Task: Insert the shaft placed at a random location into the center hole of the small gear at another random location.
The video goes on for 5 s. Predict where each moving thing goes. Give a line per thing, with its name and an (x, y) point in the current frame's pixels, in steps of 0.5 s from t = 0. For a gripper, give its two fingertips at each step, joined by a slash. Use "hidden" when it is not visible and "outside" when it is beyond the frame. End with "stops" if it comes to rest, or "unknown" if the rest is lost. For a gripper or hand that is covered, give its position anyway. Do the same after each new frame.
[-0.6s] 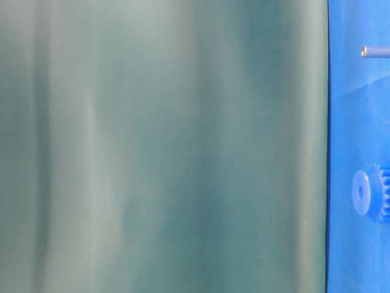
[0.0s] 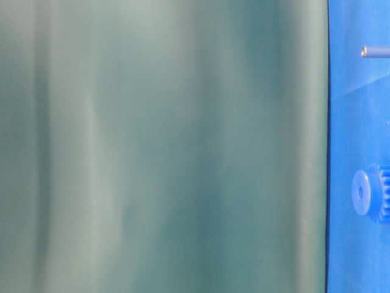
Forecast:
metal shaft: (386, 52) (386, 52) (386, 52) (386, 52) (360, 55) (313, 78) (298, 124) (287, 184) (303, 190) (335, 189) (318, 193)
black robot gripper: outside outside (381, 60)/(355, 57) (376, 60)/(359, 59) (342, 63)/(336, 62) (293, 86)/(290, 84) (279, 132)/(277, 130) (272, 193)/(271, 190) (288, 199)/(286, 196) (319, 200)/(318, 195) (302, 203)/(301, 198)

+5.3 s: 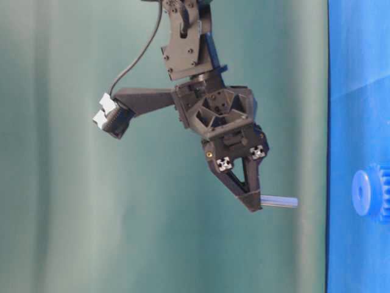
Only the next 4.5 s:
metal shaft: (274, 201) (318, 196) (355, 192) (369, 191) (374, 190) stops
black robot gripper: (257, 209)/(255, 205) (301, 204)/(300, 200) (339, 201)/(338, 196) (353, 200)/(351, 196) (341, 200)/(338, 195) (313, 201)/(309, 195) (286, 201)/(280, 194) (259, 187)/(255, 181) (244, 178)/(242, 172) (245, 178)/(243, 172)

